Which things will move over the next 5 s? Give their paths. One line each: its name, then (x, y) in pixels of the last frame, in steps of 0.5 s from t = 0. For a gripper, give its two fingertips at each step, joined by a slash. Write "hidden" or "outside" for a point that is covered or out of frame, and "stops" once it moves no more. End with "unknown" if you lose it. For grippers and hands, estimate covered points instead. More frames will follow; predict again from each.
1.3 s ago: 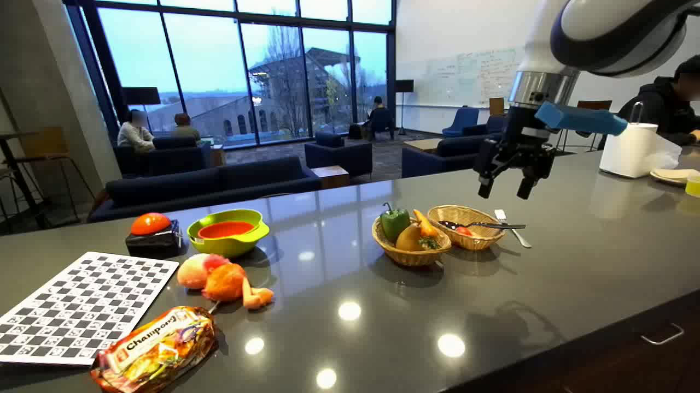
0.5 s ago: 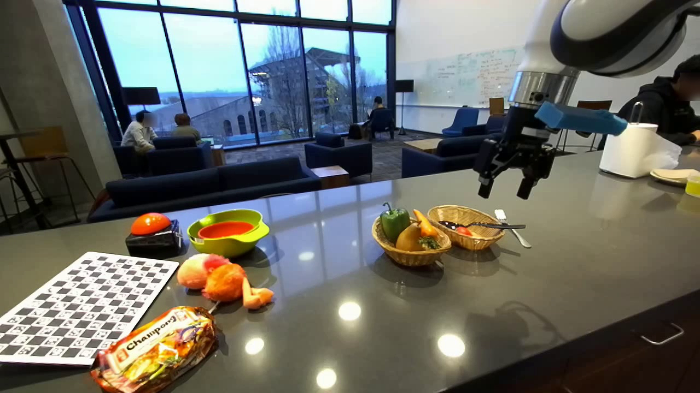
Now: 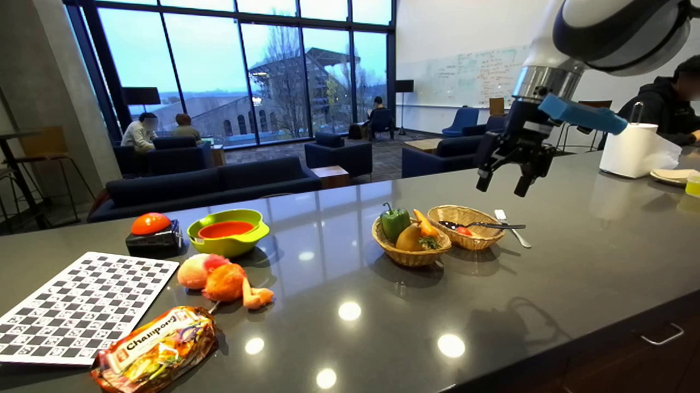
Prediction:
gripper: (517, 196)/(482, 191) (519, 188)/(486, 177) (535, 190)/(501, 178) (561, 198)/(528, 186) (561, 206)/(536, 196) (559, 207)/(537, 198) (542, 204)/(523, 197) (532, 205)/(513, 199) (532, 206)/(513, 200) (542, 201)/(523, 198) (549, 206)/(531, 199)

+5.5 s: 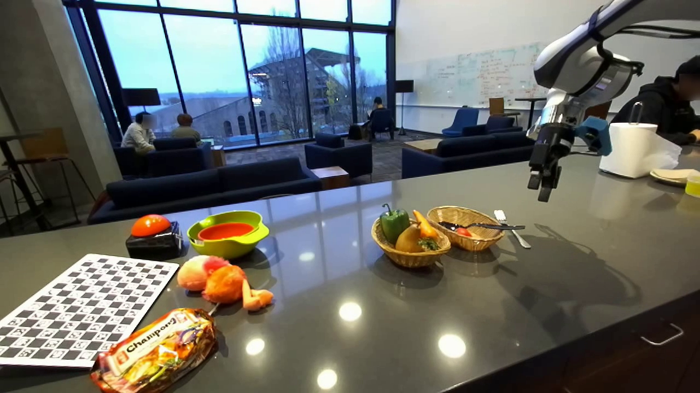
gripper: (542, 202)/(534, 191) (543, 209)/(538, 192) (529, 212)/(528, 196) (519, 220)/(518, 204) (510, 231)/(509, 216) (504, 232)/(503, 217) (506, 233)/(505, 217) (509, 237)/(506, 222) (506, 234)/(504, 228) (501, 229)/(501, 229) (503, 227)/(503, 226)

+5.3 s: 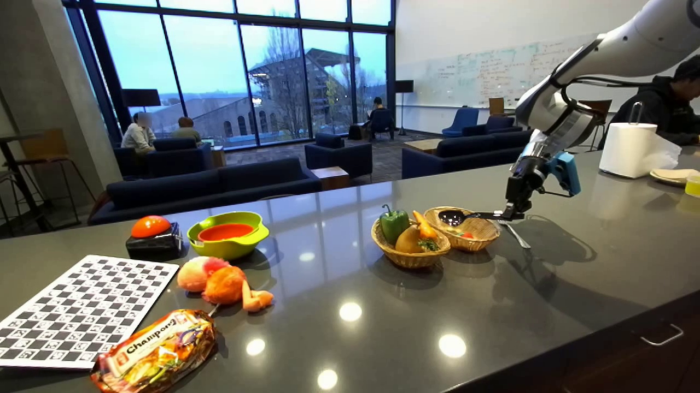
black slotted spoon: (477, 216) (486, 212) (493, 218) (494, 222) (490, 223) (486, 223) stops
small red tomato: (467, 237) (468, 237) (468, 237) (470, 236) (466, 237) (465, 237) (465, 237) (465, 237) (466, 237) (459, 233) (450, 228)
gripper: (507, 220)/(507, 220) (517, 213)/(516, 213) (525, 218)/(524, 218) (525, 221)/(524, 221) (520, 223)/(519, 222) stops

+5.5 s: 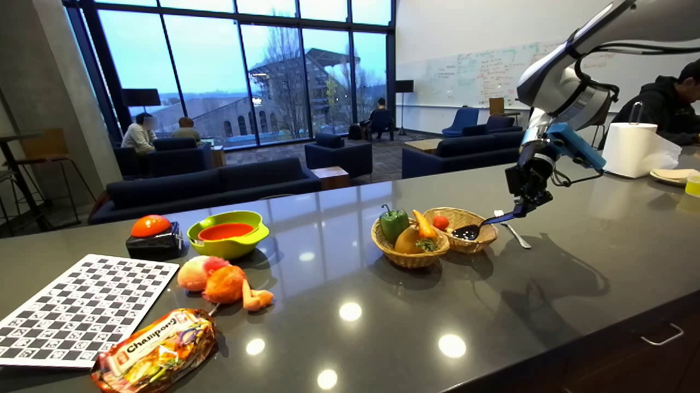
black slotted spoon: (483, 224) (485, 221) (486, 218) (483, 219) (475, 214) (468, 209) (467, 211) (470, 216) (469, 210) stops
gripper: (520, 217)/(519, 216) (520, 215)/(519, 215) (519, 214)/(518, 213) (513, 212)/(512, 212) (496, 202)/(495, 201) (493, 201)/(491, 200) (489, 202)/(488, 201) (489, 208)/(488, 207) (486, 201)/(485, 200) (486, 195)/(485, 194) (485, 195)/(484, 194)

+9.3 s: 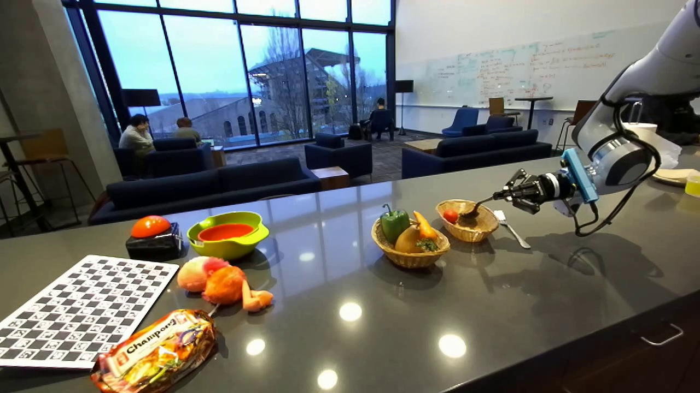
black slotted spoon: (480, 206) (484, 212) (485, 214) (481, 213) (476, 213) (470, 212) (465, 214) (459, 217) stops
small red tomato: (451, 215) (452, 214) (453, 214) (452, 214) (451, 214) (448, 214) (443, 217) (438, 219) stops
light wicker basket: (467, 221) (469, 219) (469, 218) (468, 219) (467, 219) (465, 220) (460, 222) (455, 224) stops
gripper: (495, 198)/(494, 197) (498, 209)/(498, 208) (500, 216)/(500, 215) (499, 216)/(498, 215) (491, 215)/(490, 214) (486, 215)/(485, 215) (476, 219)/(475, 218) stops

